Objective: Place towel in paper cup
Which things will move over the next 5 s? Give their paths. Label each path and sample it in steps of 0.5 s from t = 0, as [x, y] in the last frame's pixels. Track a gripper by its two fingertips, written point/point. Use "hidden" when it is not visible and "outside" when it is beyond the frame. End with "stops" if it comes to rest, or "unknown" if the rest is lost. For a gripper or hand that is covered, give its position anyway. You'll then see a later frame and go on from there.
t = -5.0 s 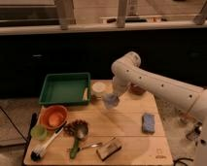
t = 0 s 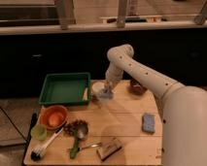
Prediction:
blue-grey towel: [105, 96] [105, 96] [106, 96] [106, 96] [107, 95] [107, 95] [107, 95] [104, 94] [101, 92] [98, 92] [98, 91]
robot's right gripper: [110, 90]/[108, 90] [110, 90]/[109, 89] [111, 90]/[109, 90] [111, 90]/[109, 90] [111, 90]/[109, 90] [112, 90]/[110, 89] [111, 90]/[109, 89] [108, 89]/[107, 88] [104, 87]/[102, 87] [101, 87]/[98, 86] [107, 87]/[93, 85]

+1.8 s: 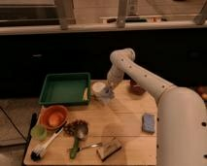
blue-grey towel: [106, 96] [107, 95] [107, 95] [105, 94] [102, 92] [99, 92] [98, 92] [99, 92] stops
robot's right gripper: [111, 90]/[109, 90] [112, 90]/[110, 89] [112, 90]/[110, 89] [110, 89]/[108, 88] [106, 88]/[104, 87] [101, 87]/[99, 87] [105, 87]/[95, 86] [110, 86]/[91, 84] [110, 87]/[91, 84] stops

